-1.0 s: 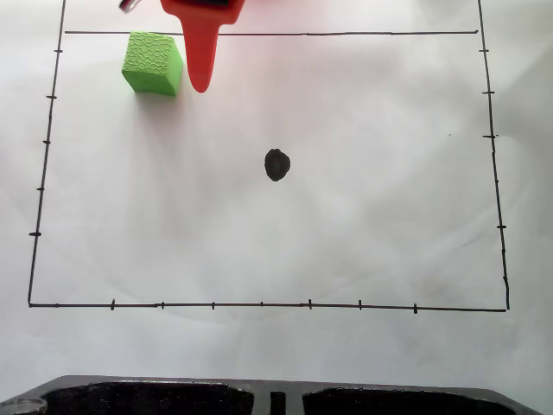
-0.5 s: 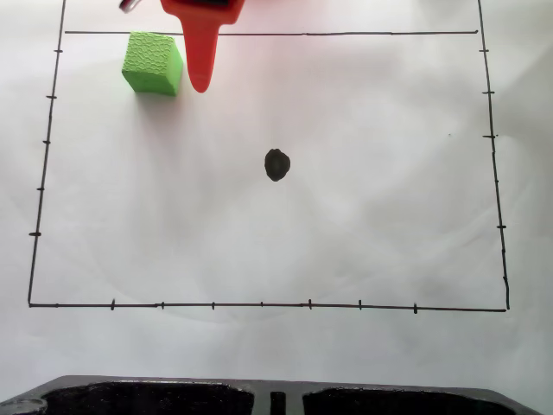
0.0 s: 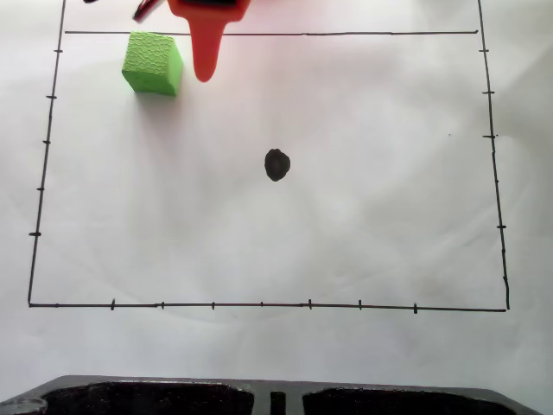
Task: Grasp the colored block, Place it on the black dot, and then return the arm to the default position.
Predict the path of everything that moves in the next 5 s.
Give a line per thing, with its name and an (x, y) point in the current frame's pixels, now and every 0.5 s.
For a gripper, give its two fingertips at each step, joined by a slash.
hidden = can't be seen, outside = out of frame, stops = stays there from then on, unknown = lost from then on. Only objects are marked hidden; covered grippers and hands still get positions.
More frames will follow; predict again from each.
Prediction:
green block: (153, 64) (153, 64) (153, 64) (153, 64) (153, 64) (153, 64) (160, 75) (171, 94) (219, 134) (264, 149) (282, 155)
orange gripper: (204, 80)/(206, 73) (171, 25)/(175, 12) (142, 45)/(155, 6) (113, 64)/(136, 0) (128, 88)/(146, 20) (138, 94)/(153, 38) (147, 104)/(161, 56) (156, 117)/(169, 74) (209, 159)/(216, 114) (260, 177)/(261, 130) (279, 182)/(268, 121)

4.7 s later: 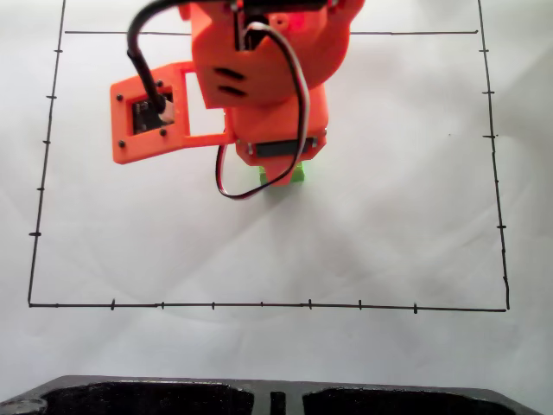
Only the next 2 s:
orange gripper: (280, 184)/(278, 137) (278, 181)/(261, 110) (276, 178)/(243, 83) (218, 76)/(217, 46) (234, 81)/(234, 72)

